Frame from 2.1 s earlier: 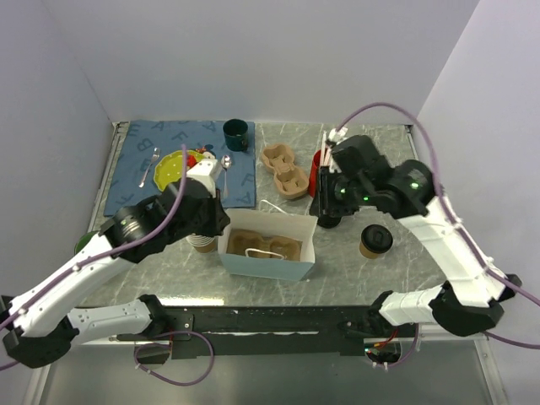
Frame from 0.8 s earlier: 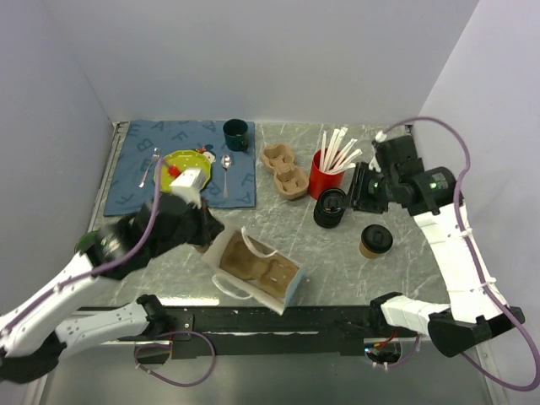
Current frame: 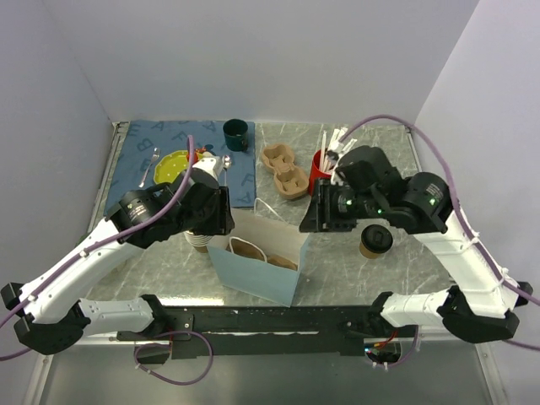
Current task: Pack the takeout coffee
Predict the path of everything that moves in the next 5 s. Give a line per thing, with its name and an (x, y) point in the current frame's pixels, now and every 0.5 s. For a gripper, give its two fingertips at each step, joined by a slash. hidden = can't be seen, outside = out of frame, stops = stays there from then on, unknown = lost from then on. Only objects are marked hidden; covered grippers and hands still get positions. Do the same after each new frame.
light blue paper bag: (259, 257) (257, 257) (261, 251) (271, 218) (277, 223) (276, 230) (272, 240) (272, 240) (271, 240) (270, 248) (271, 247)
brown cardboard cup carrier: (262, 259) (262, 260) (265, 258) (266, 227) (270, 229) (269, 237) (272, 254) (271, 254) (268, 251) stops
robot's left gripper: (216, 223)/(233, 224) (221, 233)/(221, 233) (224, 232)/(224, 232) (234, 203)/(234, 203) (238, 219)/(238, 219) (236, 224)/(237, 224) (226, 226)/(239, 224) (221, 215)/(232, 214) (230, 215)/(230, 215) (229, 219)/(229, 219) (230, 225)/(230, 225)
robot's right gripper: (301, 227)/(313, 227) (294, 244)/(305, 245) (304, 231)/(304, 231) (314, 200)/(314, 200) (327, 211)/(327, 211) (329, 196)/(329, 196) (324, 220)/(335, 220) (320, 218)/(331, 218) (335, 208)/(346, 209) (358, 217)/(370, 218) (352, 228)/(371, 231)

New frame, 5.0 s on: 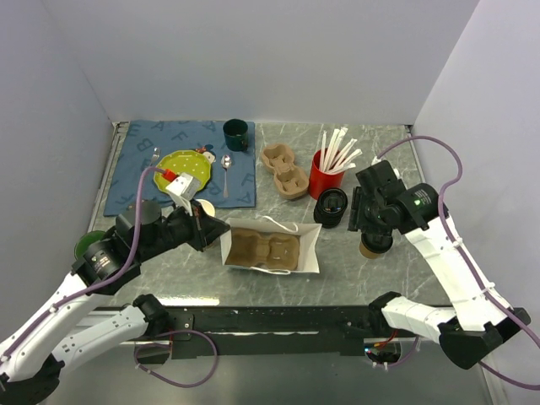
brown cardboard cup carrier: (264, 250) (272, 248) (279, 247) (276, 248) stops
brown coffee cup with black lid: (375, 241) (375, 241) (375, 241) (375, 241) (375, 241) (376, 241) (378, 241) (377, 241) (369, 191) (314, 173) (272, 208)
robot's right gripper: (353, 227)/(370, 230) (349, 225)/(370, 230) (341, 225)/(360, 230) (367, 214)/(388, 224) (370, 227)/(397, 240) (369, 229)/(394, 238) (371, 231)/(393, 239) (371, 231)/(393, 239) (366, 184)/(391, 189) (321, 174)/(343, 162) (281, 214)/(296, 190)

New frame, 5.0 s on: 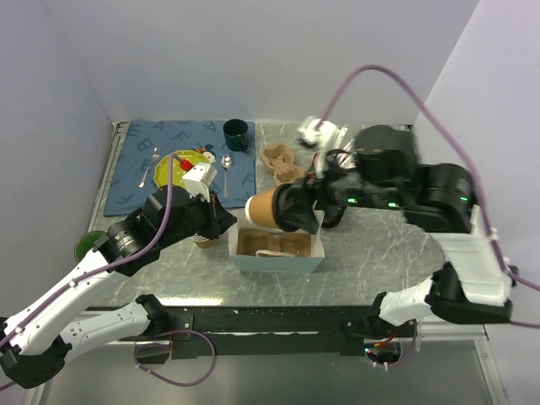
light blue paper bag: (276, 241) (274, 241) (274, 242) (273, 244) (273, 245) (277, 247) (280, 247) (285, 242) (288, 239) (284, 241) (280, 245)
brown cardboard cup carrier: (274, 248) (273, 248) (273, 249) (271, 251) (270, 250) (273, 248) (276, 247) (281, 244) (284, 241) (282, 239) (279, 239)
brown coffee cup with black lid: (272, 208) (251, 215) (249, 218) (238, 227) hidden hidden hidden hidden hidden hidden hidden
robot's left gripper: (235, 218)/(235, 218) (233, 220)/(233, 220) (233, 221)/(233, 221) (231, 223)/(231, 223) (231, 224)/(231, 224) (230, 222)/(237, 226) (223, 231)/(234, 238) (237, 231)/(237, 231) (244, 225)/(244, 225) (243, 233)/(243, 233) (241, 242)/(241, 242)
robot's right gripper: (280, 214)/(296, 190) (255, 219)/(272, 193) (256, 227)/(272, 199) (240, 237)/(257, 209) (263, 247)/(279, 220) (278, 262)/(290, 236) (272, 264)/(286, 239) (279, 265)/(292, 241) (291, 241)/(305, 216) (282, 244)/(291, 220) (286, 249)/(294, 225)

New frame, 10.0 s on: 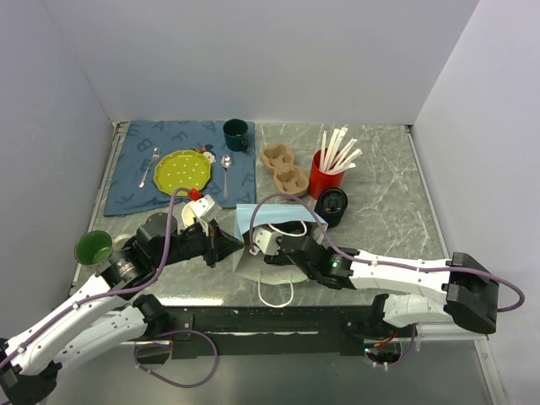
light blue paper bag: (278, 243) (278, 243) (283, 246) (285, 248) (287, 246) (289, 244) (289, 240) (289, 237) (290, 237) (291, 240) (289, 243)
brown cardboard cup carrier: (277, 230) (278, 230) (283, 235) (284, 238) (286, 239) (287, 240) (288, 241) (288, 241) (289, 242) (289, 245) (287, 249)
robot's left gripper: (243, 244)/(243, 244) (243, 241)/(243, 241) (245, 239)/(245, 239) (247, 238)/(247, 238) (248, 237)/(248, 237) (249, 236)/(249, 236) (250, 235)/(250, 235) (250, 234)/(250, 234) (250, 230)/(251, 230) (249, 222)/(250, 223) (247, 226)/(248, 227)
robot's right gripper: (283, 242)/(291, 221) (285, 245)/(294, 220) (289, 251)/(298, 223) (291, 256)/(298, 228) (289, 255)/(297, 227) (288, 252)/(296, 223) (286, 245)/(295, 218) (283, 238)/(294, 213) (279, 231)/(288, 213) (275, 232)/(282, 216) (275, 232)/(282, 218)

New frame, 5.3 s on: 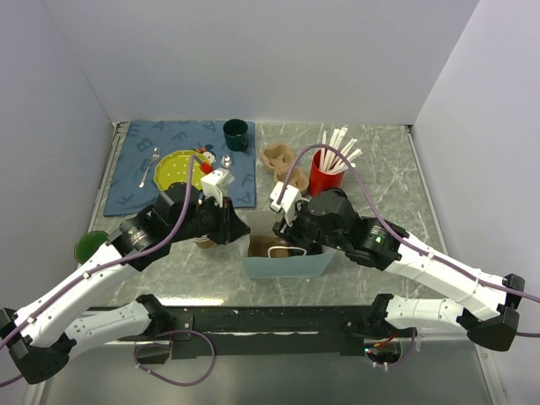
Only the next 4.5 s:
light blue paper bag: (288, 245) (286, 241) (284, 236) (286, 237) (287, 238) (285, 237) (282, 235) stops
brown coffee cup with black lid: (305, 246) (302, 244) (298, 240) (298, 237) (299, 238) (296, 237) stops
robot's left gripper: (247, 228)/(249, 229) (241, 220)/(255, 226) (236, 212)/(255, 221) (240, 213)/(251, 219) (239, 215)/(250, 220) (235, 214)/(247, 219) (232, 211)/(246, 217) (223, 201)/(246, 211) (204, 189)/(232, 201) (197, 192)/(226, 202)
robot's right gripper: (276, 232)/(283, 218) (275, 231)/(282, 217) (273, 227)/(279, 214) (272, 227)/(278, 215) (273, 230)/(279, 217) (272, 237)/(278, 222) (272, 215)/(280, 202) (281, 178)/(291, 170) (328, 113)/(343, 112) (315, 127)/(327, 126)

